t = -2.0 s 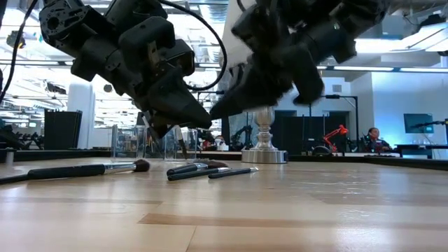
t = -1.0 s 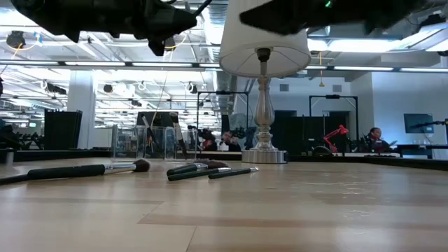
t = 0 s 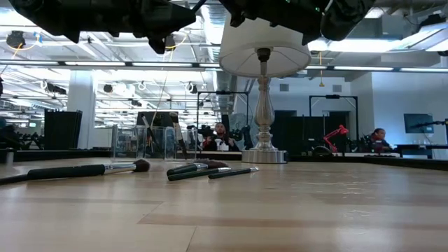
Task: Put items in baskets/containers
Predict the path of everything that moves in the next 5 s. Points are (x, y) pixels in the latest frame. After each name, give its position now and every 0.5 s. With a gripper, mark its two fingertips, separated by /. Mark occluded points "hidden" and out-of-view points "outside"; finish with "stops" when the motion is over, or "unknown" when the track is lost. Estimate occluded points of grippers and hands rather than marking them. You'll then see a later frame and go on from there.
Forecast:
small black makeup brush: (190, 14) (191, 13) (188, 19) (173, 37) (158, 54) (136, 87) (144, 118) (141, 124) (137, 131) (135, 135) (135, 135)
robot's left gripper: (194, 17)/(193, 16) (193, 12)/(192, 10) (194, 26)/(192, 19) (163, 36)/(161, 31) (113, 10)/(113, 10) outside outside (75, 0)/(74, 0) (149, 82)/(141, 76) (155, 79)/(147, 72) (164, 84)/(161, 77)
robot's right gripper: outside outside outside (213, 3)/(214, 4) (151, 42)/(152, 42) (128, 77)/(129, 77) (135, 97)/(138, 97) (149, 46)/(153, 47) outside/(237, 3) (267, 27)/(264, 31) (267, 107)/(262, 107)

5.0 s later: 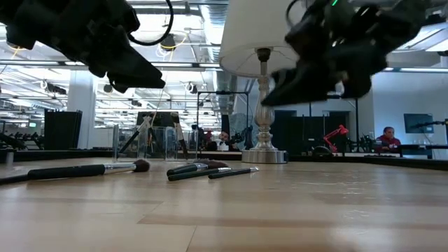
thin pale-tipped makeup brush: (233, 173) (233, 173) (220, 162) (207, 150) (194, 140) (184, 131) (182, 128) (181, 107) (186, 29) (180, 13) (179, 14)
large fluffy powder brush: (197, 167) (197, 167) (189, 167) (180, 166) stops
slim brown-tipped makeup brush: (199, 174) (199, 174) (191, 172) (184, 171) stops
robot's left gripper: (164, 84)/(161, 77) (169, 88)/(167, 82) (170, 86)/(168, 79) (178, 125)/(178, 116) (189, 141)/(190, 130) (189, 137)/(190, 124) (190, 132)/(190, 130) (191, 128)/(191, 127) (183, 29)/(183, 28) (180, 24)/(180, 23) (180, 23)/(179, 22)
robot's right gripper: (267, 107)/(262, 107) (244, 157)/(238, 157) (247, 192)/(245, 192) (232, 154)/(232, 154) (209, 138)/(209, 138) (202, 133)/(202, 133) (197, 126)/(197, 126) (196, 112)/(195, 111) outside (202, 6)/(204, 13) (194, 7)/(194, 15)

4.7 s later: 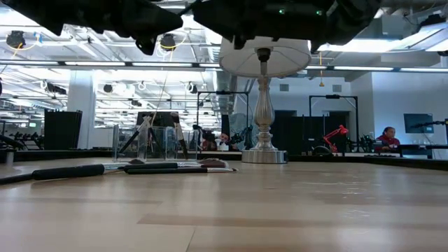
thin pale-tipped makeup brush: (180, 14) (179, 14) (178, 13) (178, 7) (178, 7) (181, 18) (192, 50) (197, 87) (190, 115) (193, 133) (193, 133)
robot's left gripper: (181, 24)/(181, 23) (181, 23)/(181, 22) (181, 16)/(181, 15) (180, 14)/(179, 13) (180, 14)/(179, 13) (180, 31)/(178, 26) (169, 46)/(172, 43) (169, 43)/(170, 39) (170, 49)/(172, 45) (170, 42)/(168, 31) (169, 113)/(168, 110)
robot's right gripper: (192, 5)/(192, 13) (195, 2)/(194, 10) (195, 3)/(194, 11) outside outside outside (195, 22)/(195, 22) (191, 90)/(192, 90) (188, 104)/(190, 104) (177, 100)/(182, 100) (191, 19)/(194, 24)

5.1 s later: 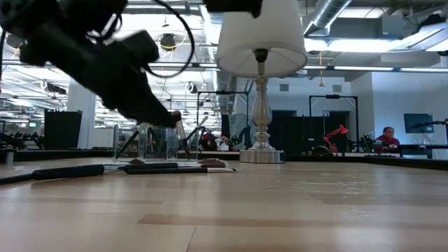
large fluffy powder brush: (177, 166) (178, 164) (178, 161) (189, 86) (192, 54) (192, 51) (192, 49) (192, 45) (193, 40) stops
robot's left gripper: (175, 125)/(175, 123) (174, 167)/(175, 170) (176, 166)/(176, 167) (193, 89)/(194, 88) (191, 48)/(191, 46) (190, 55)/(191, 53) (191, 52)/(192, 51) (190, 56)/(191, 54) (191, 43)/(192, 41) (192, 39)/(193, 37) (192, 39)/(193, 37)
robot's right gripper: (202, 4)/(205, 11) (210, 25)/(212, 31) outside (260, 42)/(259, 46) (229, 50)/(228, 58) (179, 48)/(184, 63) (191, 38)/(193, 49) outside/(244, 7) (257, 44)/(259, 51) (209, 34)/(212, 47) (195, 26)/(198, 40)

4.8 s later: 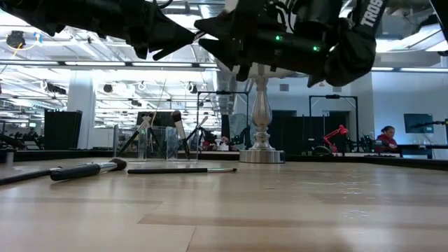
large fluffy powder brush: (193, 37) (193, 36) (195, 35) (195, 32) (180, 57) (165, 82) (163, 109) (165, 122) stops
robot's left gripper: (192, 39)/(193, 37) (192, 38)/(193, 37) (192, 39)/(193, 36) (188, 40)/(190, 38) (174, 6)/(172, 3) (172, 2)/(172, 2) (172, 2)/(172, 2) (173, 3)/(173, 2) (170, 4)/(170, 4) (178, 30)/(178, 27) (181, 54)/(181, 48)
robot's right gripper: (194, 25)/(198, 41) (192, 26)/(194, 35) (190, 31)/(191, 34) (202, 24)/(204, 27) (216, 35)/(219, 37) (159, 70)/(162, 71) (157, 107)/(161, 107) (152, 97)/(160, 97) outside (246, 25)/(242, 31) (215, 142)/(213, 142)

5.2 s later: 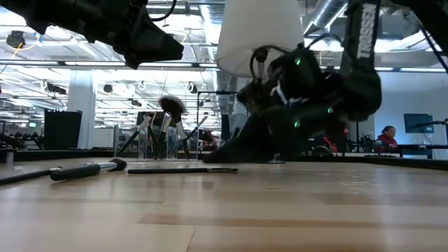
slim brown-tipped makeup brush: (181, 171) (181, 171) (181, 161) (181, 153) (180, 150) (179, 144) (179, 140) (177, 85) (176, 37) (176, 18) (174, 17)
robot's left gripper: (181, 56)/(182, 50) (181, 53)/(181, 47) (170, 153)/(170, 151) (179, 149)/(179, 145) (180, 147)/(181, 143) (179, 148)/(178, 144) (181, 147)/(181, 147) (190, 100)/(190, 100) (168, 19)/(168, 19) (176, 22)/(176, 21) (176, 22)/(176, 21)
robot's right gripper: (206, 162)/(204, 162) (207, 189)/(206, 188) (202, 177)/(202, 177) (200, 151)/(200, 151) (198, 147)/(198, 147) (196, 143)/(196, 143) (196, 144)/(196, 144) (215, 34)/(213, 41) outside/(257, 5) (194, 5)/(194, 12) outside/(187, 5)

